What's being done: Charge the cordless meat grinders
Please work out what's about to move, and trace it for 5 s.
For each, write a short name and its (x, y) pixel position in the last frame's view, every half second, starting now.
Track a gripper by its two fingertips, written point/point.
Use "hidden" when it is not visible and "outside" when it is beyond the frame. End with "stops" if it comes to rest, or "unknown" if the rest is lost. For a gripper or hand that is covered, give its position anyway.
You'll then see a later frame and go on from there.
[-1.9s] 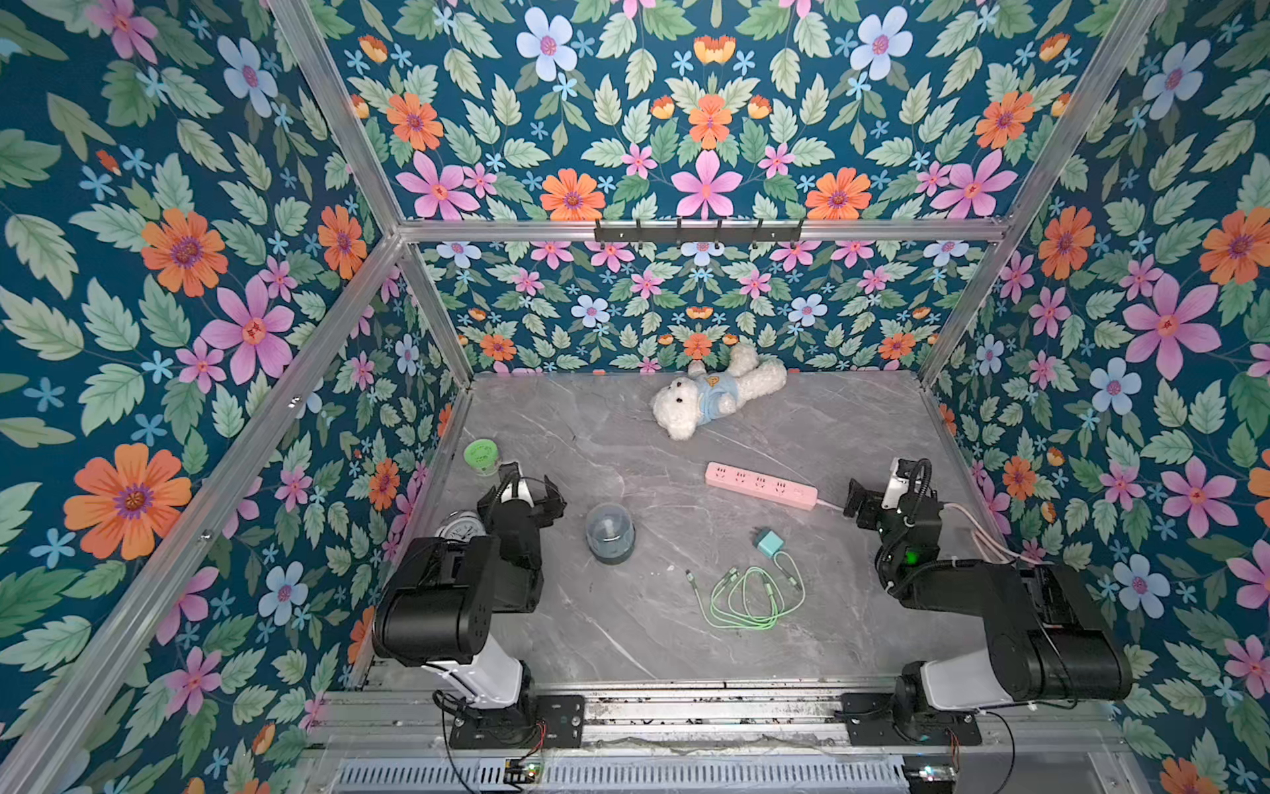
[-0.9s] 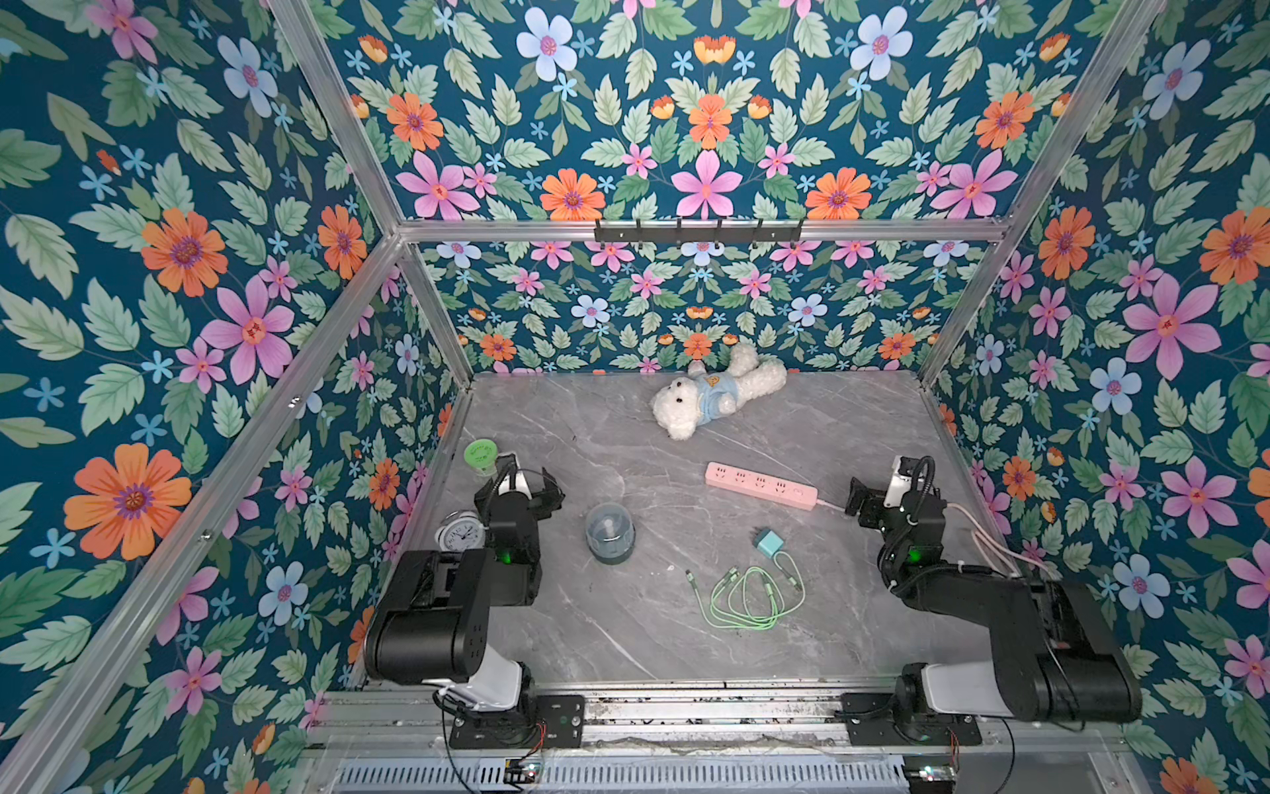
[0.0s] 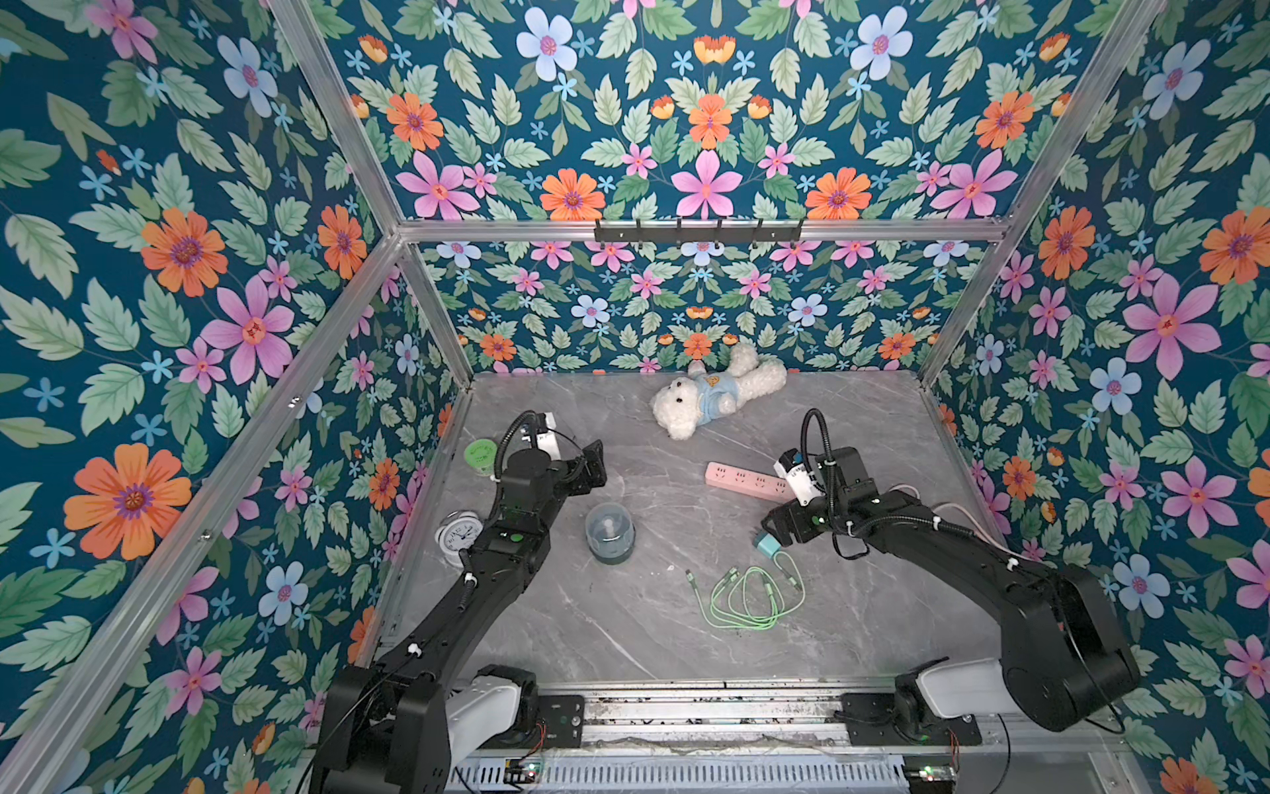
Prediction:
teal charger plug: (768, 542) (768, 542) hidden hidden hidden hidden hidden (718, 492) (719, 486) (722, 477) (732, 470)
robot's left gripper: (551, 450)/(597, 443) (576, 459)/(620, 452) (587, 460)/(629, 451) (646, 471)/(679, 465) (705, 495)/(726, 489) (716, 500)/(727, 496) (721, 500)/(726, 498) (711, 494)/(716, 490) (710, 478)/(713, 474) (712, 468)/(713, 464) (702, 458)/(715, 449)
robot's right gripper: (764, 524)/(798, 507) (755, 553)/(779, 535) (752, 535)/(765, 526) (739, 520)/(752, 508) (719, 503)/(730, 488) (713, 509)/(722, 494) (714, 510)/(723, 494) (714, 505)/(733, 479) (729, 489)/(745, 486) (722, 469)/(726, 472) (730, 457)/(734, 459)

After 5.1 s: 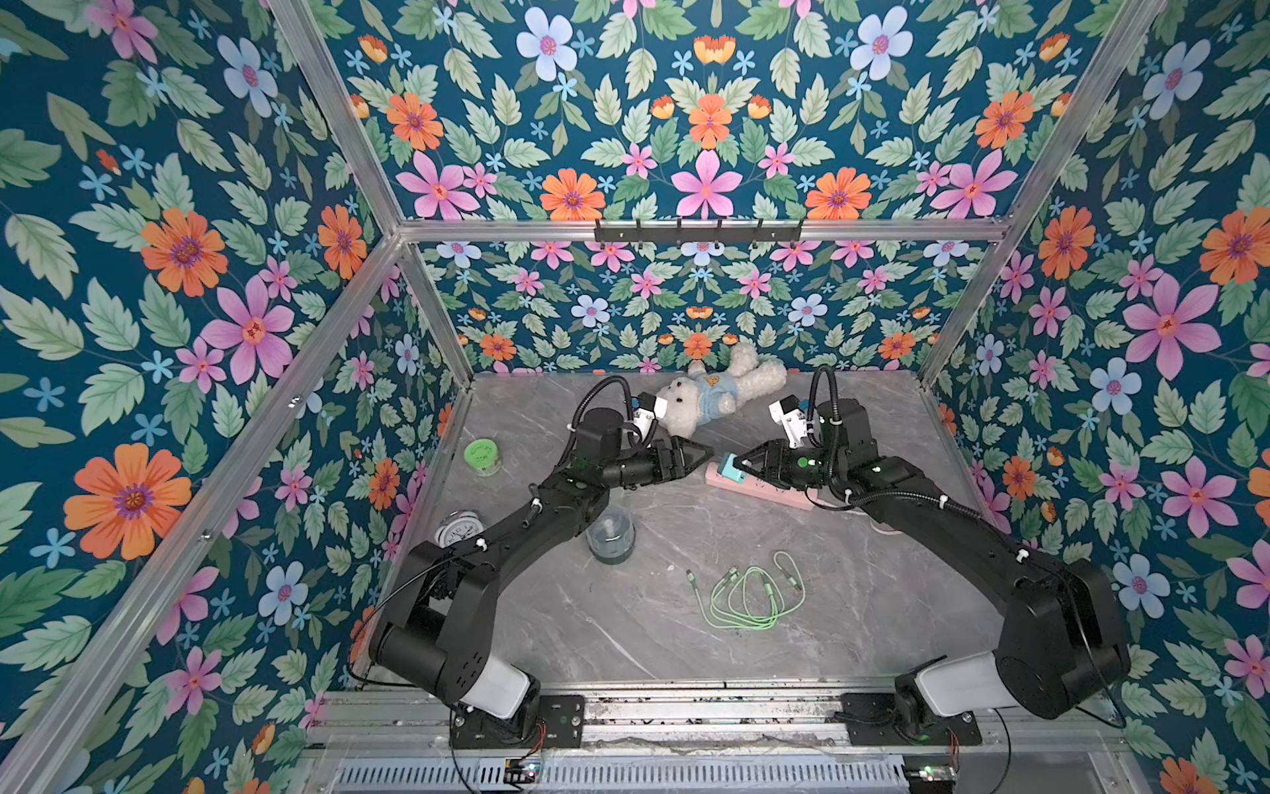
teal charger plug: (734, 468) (766, 481) (796, 484) (798, 474) (794, 478) (790, 478) (785, 478) (779, 478) (768, 476) stops
robot's left gripper: (693, 458)/(712, 451) (671, 471)/(699, 470) (657, 475)/(685, 474) (646, 474)/(673, 472) (642, 475)/(668, 471) (641, 473)/(666, 468) (636, 477)/(660, 471) (635, 477)/(659, 471) (629, 473)/(658, 468) (641, 474)/(674, 472) (669, 480)/(702, 481)
robot's right gripper: (735, 462)/(741, 465) (764, 482)/(774, 480) (793, 482)/(798, 474) (793, 474)/(796, 466) (789, 478)/(792, 470) (786, 481)/(788, 472) (784, 486)/(785, 477) (778, 493)/(779, 484) (766, 486)/(770, 465) (769, 482)/(780, 460) (766, 545)/(786, 533)

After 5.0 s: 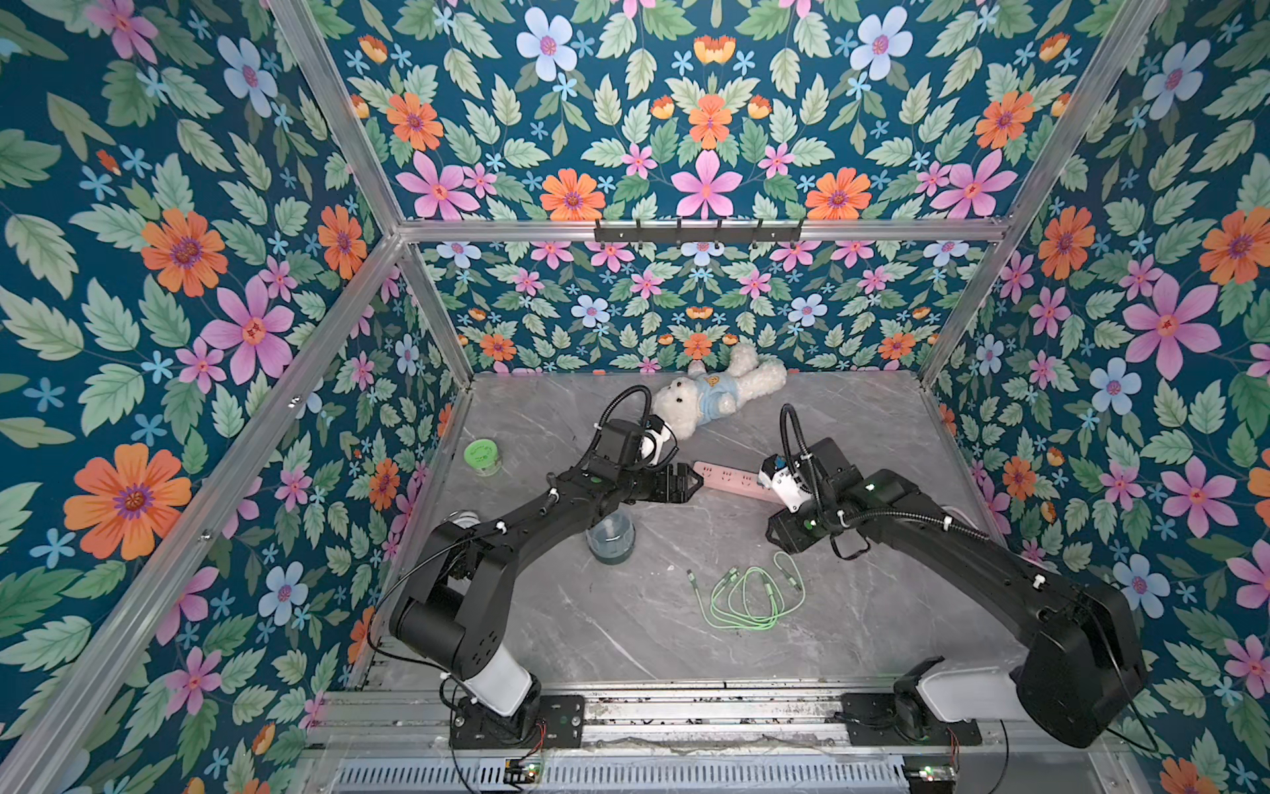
robot's left gripper: (669, 480)/(702, 481) (671, 484)/(704, 486) (672, 483)/(704, 484) (671, 482)/(702, 483) (670, 483)/(701, 484) (678, 478)/(706, 479) (689, 476)/(714, 478) (710, 478)/(729, 481) (740, 490)/(753, 494) (756, 497)/(763, 500) (765, 501)/(765, 502)
robot's right gripper: (768, 538)/(788, 525) (765, 577)/(785, 570) (783, 585)/(803, 581) (786, 593)/(797, 591) (784, 584)/(788, 584) (780, 554)/(783, 554) (779, 547)/(782, 548) (771, 535)/(774, 535) (761, 526)/(764, 526) stops

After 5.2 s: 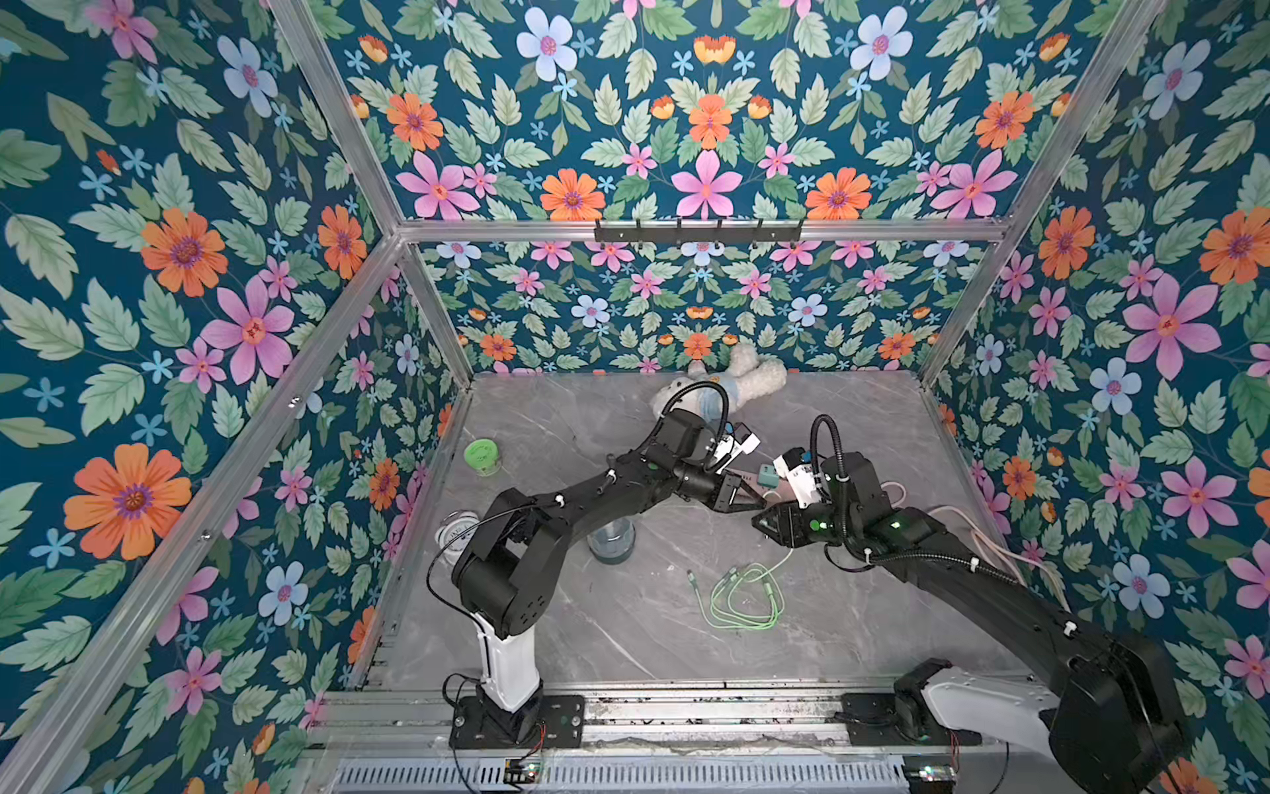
robot's left gripper: (764, 503)/(765, 503) (763, 505)/(763, 505) (764, 508)/(764, 508) (761, 511)/(761, 512) (735, 486)/(750, 496) (697, 480)/(714, 487) (682, 488)/(699, 494) (679, 496)/(696, 502) (672, 493)/(689, 498) stops
robot's right gripper: (752, 522)/(763, 520) (756, 524)/(765, 523) (753, 520)/(761, 519) (752, 525)/(753, 525) (777, 510)/(779, 510) (793, 462)/(796, 462) (778, 449)/(780, 450) (780, 458)/(783, 459) (779, 460)/(781, 461) stops

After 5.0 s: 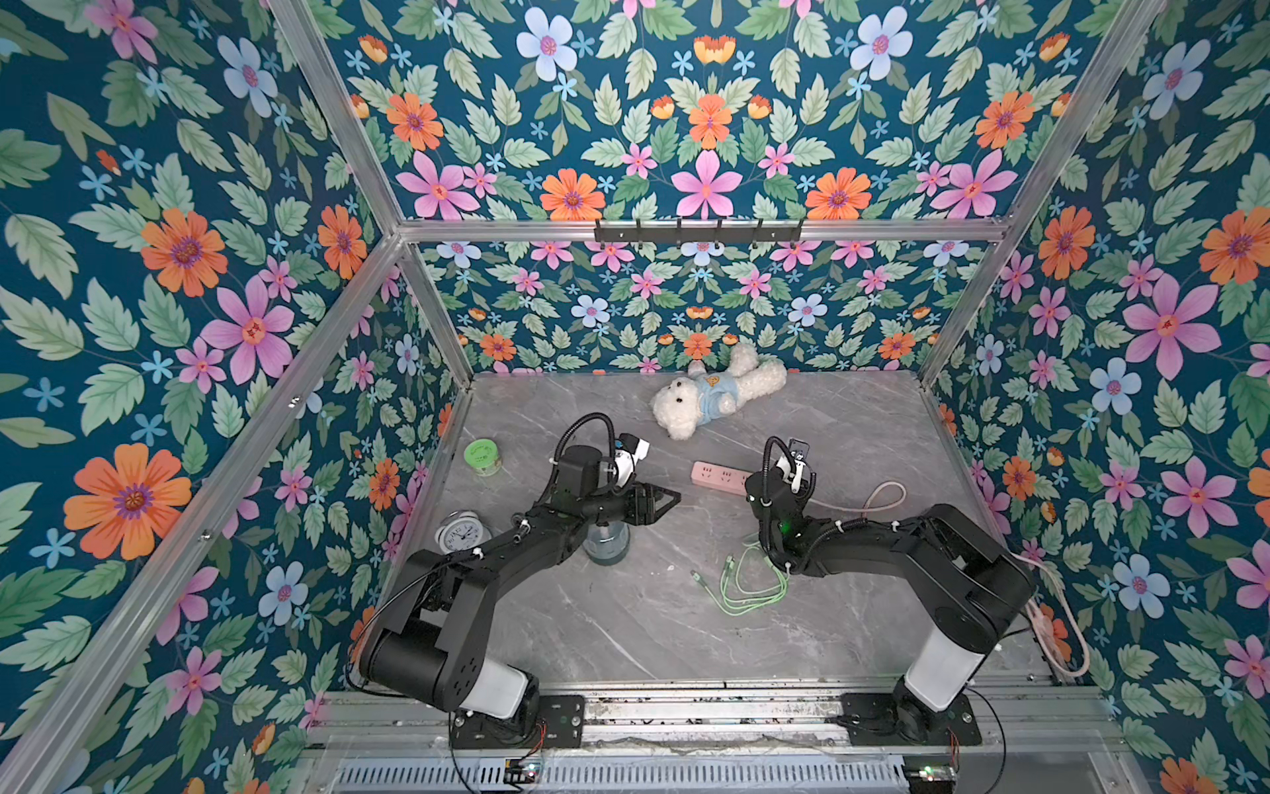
robot's left gripper: (663, 493)/(679, 496) (662, 491)/(678, 495) (665, 488)/(680, 492) (663, 480)/(680, 483) (711, 459)/(729, 468) (750, 470)/(765, 483) (758, 497)/(766, 507) (770, 509)/(770, 510) (771, 515)/(771, 516) stops
robot's right gripper: (778, 469)/(781, 469) (778, 465)/(780, 466) (780, 465)/(783, 466) (798, 462)/(800, 463) (765, 495)/(767, 495) (755, 522)/(756, 521) (753, 522)/(754, 521) (751, 525)/(752, 523) (750, 533)/(755, 528) (751, 536)/(754, 532) (746, 536)/(746, 536)

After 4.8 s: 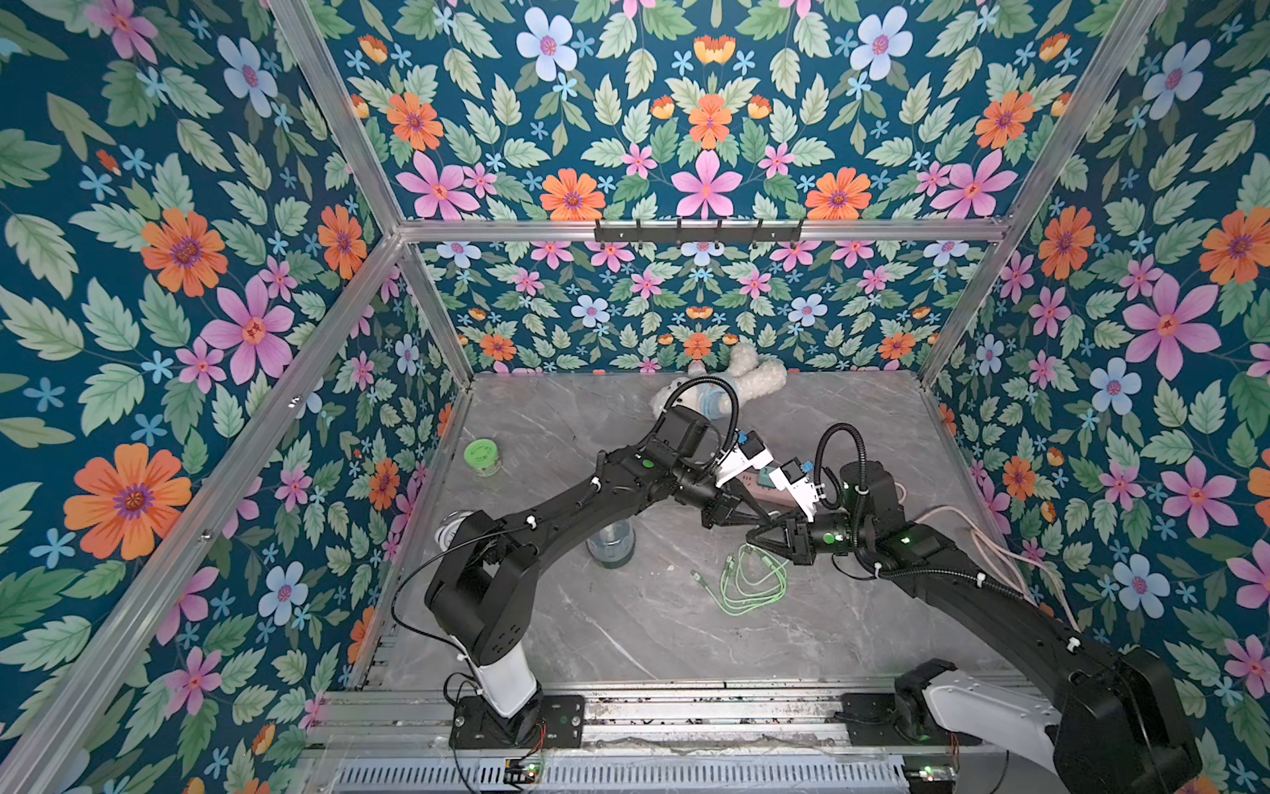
robot's left gripper: (770, 520)/(770, 521) (758, 499)/(767, 519) (690, 456)/(709, 467) (658, 467)/(681, 473) (652, 472)/(675, 476) (653, 473)/(675, 478) (653, 475)/(675, 479) (654, 477)/(675, 481) (654, 473)/(675, 478) stops
robot's right gripper: (747, 537)/(748, 536) (751, 530)/(752, 529) (786, 473)/(789, 473) (774, 454)/(777, 454) (778, 462)/(780, 463) (778, 464)/(780, 464) (776, 468)/(778, 469) (777, 474)/(779, 475) (775, 478)/(778, 478) (762, 485)/(776, 486) (762, 492)/(788, 492)

